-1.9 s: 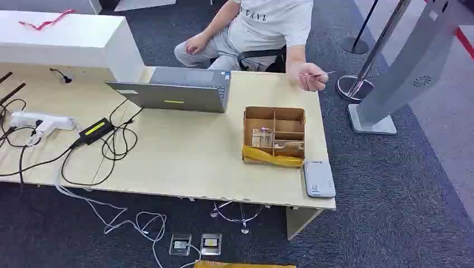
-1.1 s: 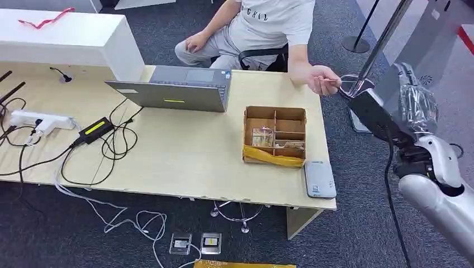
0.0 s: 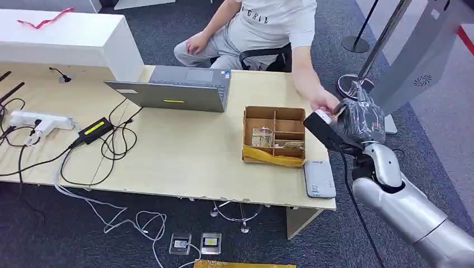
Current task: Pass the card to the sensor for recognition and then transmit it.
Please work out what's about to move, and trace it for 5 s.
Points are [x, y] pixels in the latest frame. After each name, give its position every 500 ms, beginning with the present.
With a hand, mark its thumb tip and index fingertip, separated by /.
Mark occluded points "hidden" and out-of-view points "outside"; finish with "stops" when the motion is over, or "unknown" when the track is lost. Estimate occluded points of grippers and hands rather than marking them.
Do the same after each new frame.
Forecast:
gold card: [341, 117] [322, 125] [318, 143] [327, 154] [327, 164] [320, 172] [328, 178] [342, 136] [349, 109] [326, 98] [286, 68]
robot hand: [335, 113]/[344, 106] [317, 121]/[327, 116] [314, 139]/[324, 135] [327, 151]/[334, 146] [328, 162]/[334, 156] [322, 171]/[328, 166] [330, 178]/[336, 171] [347, 132]/[355, 124] [356, 105]/[364, 96] [332, 95]/[340, 86] [322, 101]/[333, 79]
human hand on the left: [194, 54]/[187, 53] [193, 55]/[187, 54] [192, 61]/[186, 59] [198, 66]/[191, 65] [200, 67]/[194, 66] [202, 67]/[195, 67] [203, 68]/[196, 67] stops
human hand on the right: [338, 111]/[332, 118] [246, 35]/[242, 41] [229, 56]/[225, 61] [231, 65]/[228, 70] [232, 65]/[229, 70] [231, 65]/[228, 70] [228, 64]/[224, 70] [226, 27]/[222, 36] [299, 74]/[310, 90] [314, 89]/[318, 103] [285, 67]/[279, 76]

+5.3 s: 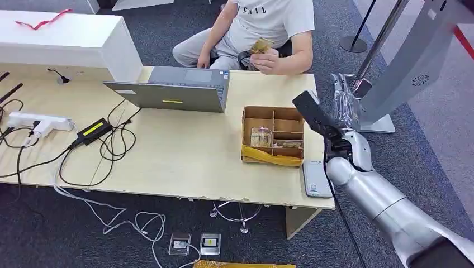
gold card: [261, 47] [244, 70] [242, 72] [241, 75] [245, 87] stops
robot hand: [319, 106]/[332, 75] [318, 116]/[325, 79] [305, 136]/[310, 97] [294, 154]/[297, 114] [288, 164]/[291, 123] [281, 166]/[287, 124] [285, 161]/[291, 121] [282, 158]/[287, 118] [279, 158]/[283, 120] [284, 157]/[287, 123] [286, 153]/[287, 129]
human hand on the right: [264, 50]/[252, 56] [248, 61]/[247, 70] [245, 67]/[242, 73] [242, 74]/[237, 79] [240, 84]/[237, 91] [242, 83]/[239, 90] [243, 82]/[240, 89] [244, 81]/[243, 88] stops

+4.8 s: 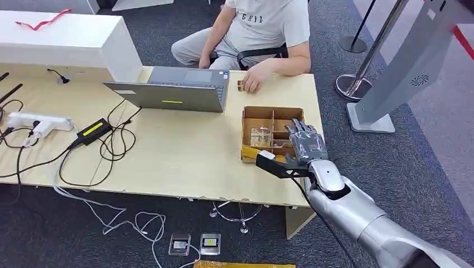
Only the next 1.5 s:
robot hand: [286, 155]/[287, 126] [285, 152]/[289, 133] [281, 131]/[285, 117] [275, 98]/[278, 84]

